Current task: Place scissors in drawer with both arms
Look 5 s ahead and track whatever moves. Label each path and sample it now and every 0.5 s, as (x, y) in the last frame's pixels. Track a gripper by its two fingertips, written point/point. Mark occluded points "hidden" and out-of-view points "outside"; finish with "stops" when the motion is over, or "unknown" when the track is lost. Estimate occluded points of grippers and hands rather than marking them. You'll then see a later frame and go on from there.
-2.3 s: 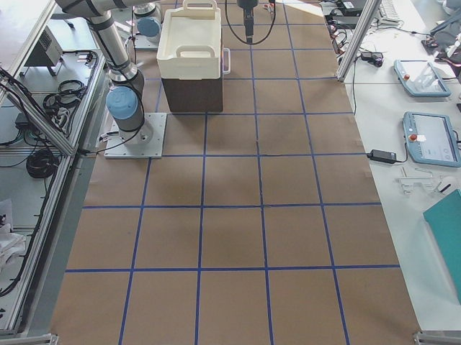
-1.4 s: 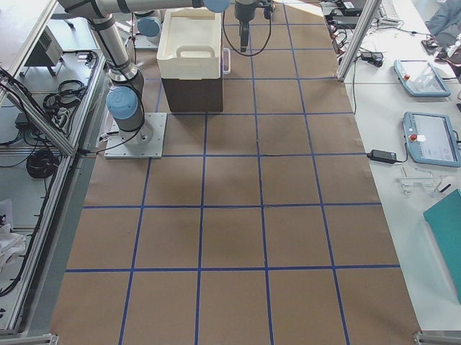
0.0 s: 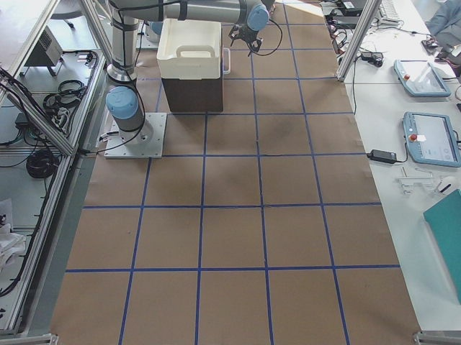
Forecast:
robot's left gripper: outside outside outside/(259, 1) (276, 6)/(263, 7) (278, 11)/(266, 12) (277, 13)/(266, 14) (275, 14)/(268, 14) (275, 11)/(270, 12) (277, 6)/(272, 6) (276, 2)/(270, 2) outside
robot's right gripper: (232, 47)/(248, 56) (230, 56)/(247, 61) (226, 61)/(242, 66) (224, 64)/(238, 69) (227, 66)/(241, 70) (232, 69)/(241, 71) (237, 59)/(253, 63) (234, 57)/(250, 64) (229, 58)/(245, 65) (228, 60)/(243, 67) (229, 62)/(244, 69)

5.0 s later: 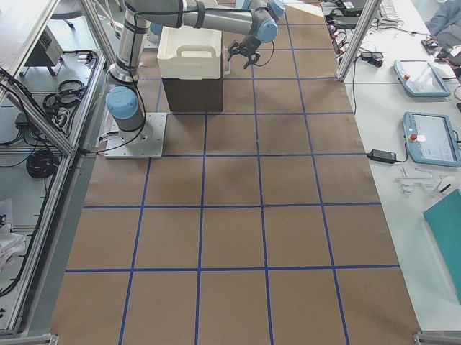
wooden drawer with white handle: (204, 65) (206, 65) (209, 65) (213, 65) (223, 65) (233, 65) (237, 65) stops
robot's left gripper: outside outside outside outside outside outside (269, 0)/(263, 0) (271, 3)/(265, 4) (271, 10)/(265, 11) (266, 20)/(260, 21) (255, 35)/(248, 36)
robot's right gripper: (229, 62)/(244, 69) (232, 64)/(245, 69) (231, 63)/(246, 69) (235, 63)/(248, 68) (244, 64)/(254, 67) (255, 63)/(265, 67) (262, 65)/(272, 67) (263, 58)/(279, 63) (263, 39)/(282, 45) (245, 25)/(261, 34) (240, 18)/(252, 29)

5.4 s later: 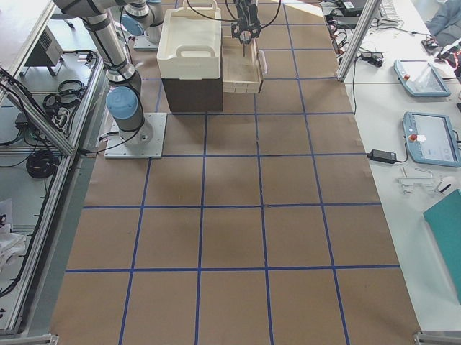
orange-handled scissors: (245, 41) (240, 49) (239, 53) (238, 55) (238, 57) stops
robot's left gripper: (248, 45)/(241, 45) (244, 52)/(237, 53) (243, 56)/(236, 56) (243, 57)/(236, 57) (248, 51)/(232, 53) (257, 31)/(240, 37) (259, 3)/(249, 10) outside outside outside outside
robot's right gripper: (241, 18)/(250, 31) (244, 21)/(248, 34) (245, 25)/(248, 37) (246, 25)/(246, 37) (248, 26)/(248, 38) (252, 31)/(251, 44) stops

